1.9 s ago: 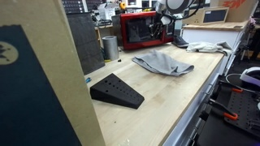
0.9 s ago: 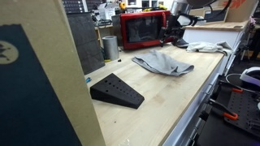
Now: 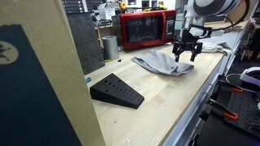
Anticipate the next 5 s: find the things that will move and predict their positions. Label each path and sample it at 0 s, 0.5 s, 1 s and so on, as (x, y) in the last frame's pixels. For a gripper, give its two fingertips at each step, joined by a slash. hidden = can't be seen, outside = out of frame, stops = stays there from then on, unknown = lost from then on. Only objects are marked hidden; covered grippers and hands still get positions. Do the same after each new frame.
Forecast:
grey cloth: (162, 64) (162, 64) (161, 64) (159, 64) (155, 63) (154, 58) (152, 53) (151, 50) (151, 49) (151, 50) (151, 53)
gripper: (191, 61)/(177, 61) (192, 65)/(181, 65) (186, 68)/(183, 67) (179, 65)/(178, 65) (170, 52)/(169, 52) (164, 42)/(163, 42) (161, 38)/(161, 38) (159, 37)/(159, 36) (158, 33)/(158, 33) (160, 35)/(159, 33) (162, 31)/(156, 25)

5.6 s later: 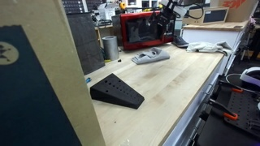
gripper: (161, 37)/(149, 31) (163, 51)/(150, 49) (161, 54)/(150, 54) (157, 51)/(146, 51) (157, 51)/(147, 51) (159, 54)/(148, 55) (155, 56)/(150, 56) (150, 52)/(150, 52) (145, 41)/(145, 41) (144, 32)/(140, 30) (145, 27)/(134, 22)

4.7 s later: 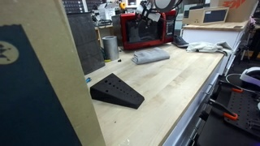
grey cloth: (151, 56) (151, 56) (151, 56) (151, 56) (151, 56) (151, 56) (151, 56) (151, 56) (156, 56) (157, 59) (158, 61)
gripper: (144, 29)/(138, 26) (146, 28)/(135, 24) (160, 40)/(148, 37) (173, 47)/(162, 47) (176, 46)/(166, 50) (167, 46)/(161, 51) (166, 53)/(160, 58) (163, 56)/(160, 58) (169, 58)/(168, 58) (177, 61)/(176, 62) (167, 65)/(165, 66)

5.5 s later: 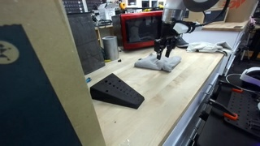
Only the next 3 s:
gripper: (166, 57)/(159, 59) (174, 50)/(166, 55) (176, 49)/(170, 55) (177, 45)/(170, 51) (183, 37)/(177, 42) (189, 22)/(180, 25) (191, 16)/(182, 16)

